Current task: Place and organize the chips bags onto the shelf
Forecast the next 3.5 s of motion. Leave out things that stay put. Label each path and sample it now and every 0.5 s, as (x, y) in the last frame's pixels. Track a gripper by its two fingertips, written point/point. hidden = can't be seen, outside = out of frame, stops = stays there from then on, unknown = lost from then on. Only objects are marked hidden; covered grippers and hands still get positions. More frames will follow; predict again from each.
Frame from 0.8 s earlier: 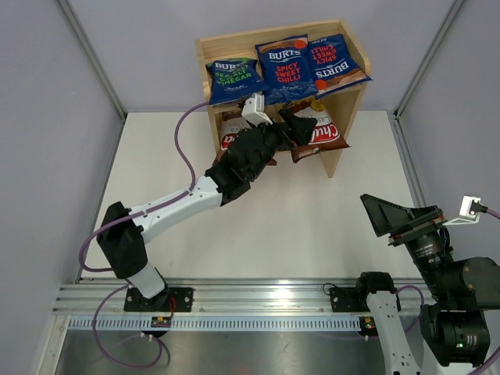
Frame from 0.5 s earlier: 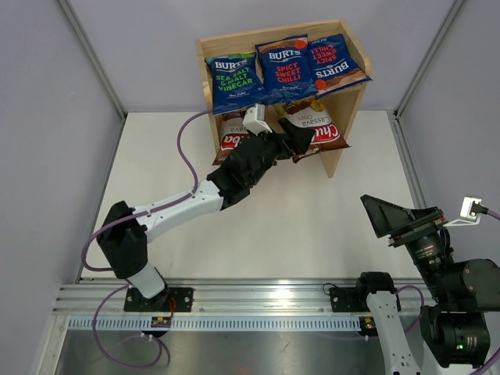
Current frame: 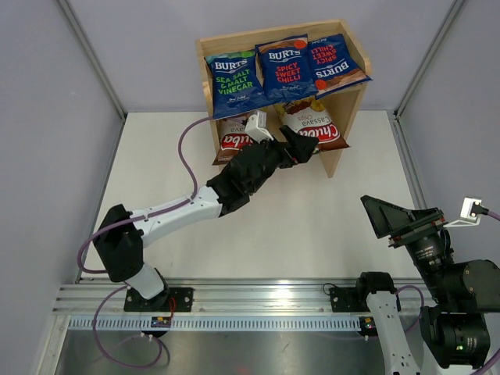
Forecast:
robot's left gripper: (293, 143)/(315, 138) (294, 162)/(315, 158) (253, 203)/(280, 210) (164, 201)/(195, 197) (147, 203)/(178, 199) (127, 210)/(158, 204) (124, 206)/(156, 200) (128, 206)/(159, 201)
robot's right gripper: (366, 195)/(376, 198) (366, 195)/(377, 198) (359, 187)/(383, 189) (356, 189)/(384, 192) (362, 194)/(393, 198) (364, 198)/(396, 200) (365, 193)/(397, 196) (363, 191)/(395, 194)

